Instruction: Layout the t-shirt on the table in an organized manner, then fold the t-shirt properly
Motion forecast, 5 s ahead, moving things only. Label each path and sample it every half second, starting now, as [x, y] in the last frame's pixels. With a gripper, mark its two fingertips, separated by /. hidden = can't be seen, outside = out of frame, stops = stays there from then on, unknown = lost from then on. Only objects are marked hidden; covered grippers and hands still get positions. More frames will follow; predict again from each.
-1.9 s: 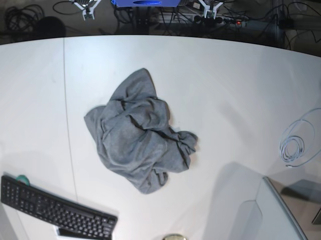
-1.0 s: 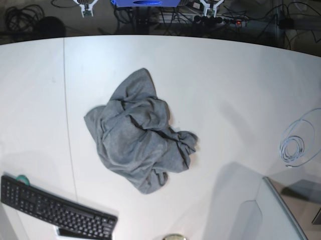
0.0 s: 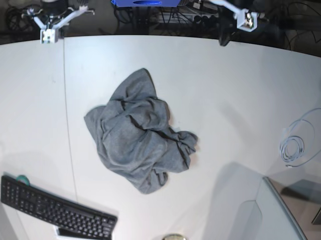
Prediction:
gray t-shirt: [139, 134] [139, 134] [139, 134] [139, 134] [135, 134] [131, 134] stops
robot's left gripper: [221, 44]/[221, 44] [204, 88]/[204, 88] [255, 69]/[254, 69] [250, 66]/[250, 66] [218, 89]/[218, 89] [160, 108]/[160, 108] [121, 93]/[114, 85] [117, 108]/[105, 88] [111, 101]/[104, 79] [114, 111]/[108, 94] [108, 105]/[107, 104]
robot's right gripper: [61, 39]/[61, 39] [83, 108]/[83, 108] [131, 102]/[108, 112] [114, 111]/[110, 112] [76, 129]/[75, 129] [52, 131]/[50, 131] [53, 131]/[51, 131] [53, 128]/[52, 128] [54, 132]/[52, 132] stops

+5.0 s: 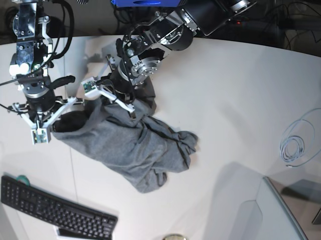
gray t-shirt: [130, 134] [131, 150] [131, 183] [114, 215] [137, 184] [157, 151] [158, 147] stops
robot's left gripper: [108, 105]/[107, 104] [154, 134]/[154, 133] [156, 219]/[156, 218] outside [197, 143]/[197, 142] [182, 83]/[182, 82] [190, 66]/[190, 65] [191, 62]/[190, 61] [191, 63]/[191, 62] [192, 61]/[191, 60] [189, 60]/[189, 60]
robot's right gripper: [54, 133]/[52, 133] [71, 118]/[69, 118] [62, 210]/[60, 211] outside [42, 143]/[42, 143] [51, 114]/[51, 114] [125, 115]/[109, 124] [130, 124]/[120, 130] [123, 115]/[123, 115] [144, 122]/[133, 129] [190, 126]/[173, 139]

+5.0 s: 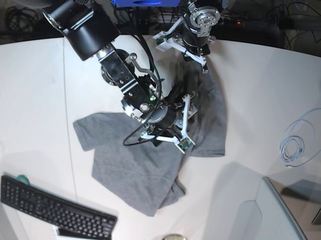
gray t-shirt: [158, 145] [158, 143] [156, 139] [145, 127] [130, 121] [111, 120] [111, 120] [102, 118] [92, 115] stops
robot's left gripper: [189, 60]/[189, 60] [189, 58]/[189, 57] [191, 59]/[190, 58] [183, 58]/[183, 57] [158, 52]/[157, 48] [161, 84]/[153, 57] [168, 93]/[168, 93] [167, 65]/[166, 65] [172, 128]/[164, 124] [175, 133]/[153, 132] [171, 144]/[151, 148]
robot's right gripper: [190, 126]/[173, 139] [181, 136]/[178, 138] [155, 129]/[154, 129] [89, 88]/[88, 88] [54, 88]/[53, 88] [29, 97]/[19, 95] [64, 101]/[59, 101] [44, 112]/[43, 112] [42, 109]/[42, 109] stops

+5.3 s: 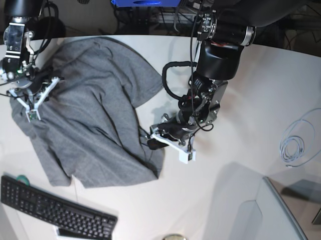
gray t-shirt: [90, 115] [97, 117] [112, 120] [121, 117] [122, 117] [124, 118] stops
robot's left gripper: [160, 145]/[150, 147] [169, 154]/[168, 154] [226, 148]/[225, 148] [258, 138]/[257, 137] [257, 151]/[256, 150] [260, 162]/[249, 156] [253, 161]/[227, 146] [271, 113]/[271, 113] [272, 124]/[258, 129] [257, 135]/[243, 140] [255, 140]/[241, 144]
robot's right gripper: [47, 102]/[46, 102] [75, 87]/[75, 88] [59, 100]/[58, 100] [49, 109]/[49, 109] [49, 111]/[49, 111] [49, 109]/[48, 110] [44, 111]/[43, 111] [52, 105]/[51, 106] [52, 104]/[52, 104] [52, 104]/[52, 104] [54, 101]/[53, 101]

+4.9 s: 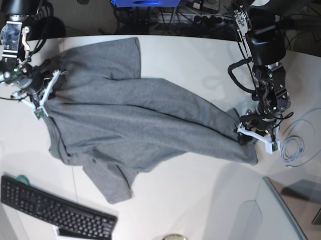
gray t-shirt: [125, 118] [125, 118] [128, 115] [128, 113] [127, 110] [123, 140] [120, 191] [103, 222] [124, 165] [126, 136] [125, 134]
robot's left gripper: [256, 138]/[241, 143] [249, 142]/[248, 143] [252, 108]/[251, 108] [256, 106]/[255, 107] [256, 108]/[255, 108] [265, 154]/[264, 154] outside outside [236, 136]/[235, 136] [232, 100]/[231, 100] [235, 94]/[228, 92]
robot's right gripper: [54, 99]/[53, 99] [54, 102]/[53, 102] [47, 106]/[46, 106] [37, 82]/[21, 79] [46, 76]/[45, 76] [20, 128]/[19, 129] [7, 227]/[7, 227] outside [20, 119]/[19, 119] [22, 100]/[21, 100] [16, 104]/[1, 105]

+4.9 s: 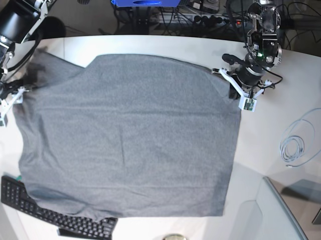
gray t-shirt: [125, 134] [125, 134] [125, 134] [125, 134] [126, 133] [126, 133] [126, 133] [126, 132] [124, 127] stops
robot's left gripper: [232, 97]/[231, 97] [290, 107]/[269, 108] [237, 125]/[237, 125] [217, 96]/[217, 96] [244, 71]/[244, 71] [249, 67]/[249, 67] [241, 86]/[241, 86] [240, 80]/[240, 80] [240, 78]/[240, 78] [256, 59]/[253, 59] [251, 53]/[231, 55]
robot's right gripper: [19, 103]/[4, 104] [31, 84]/[15, 84] [42, 73]/[27, 73] [65, 113]/[63, 114] [91, 120]/[89, 121] [72, 122]/[70, 123] [41, 64]/[23, 61] [36, 57]/[35, 56] [35, 48]/[34, 48] stops

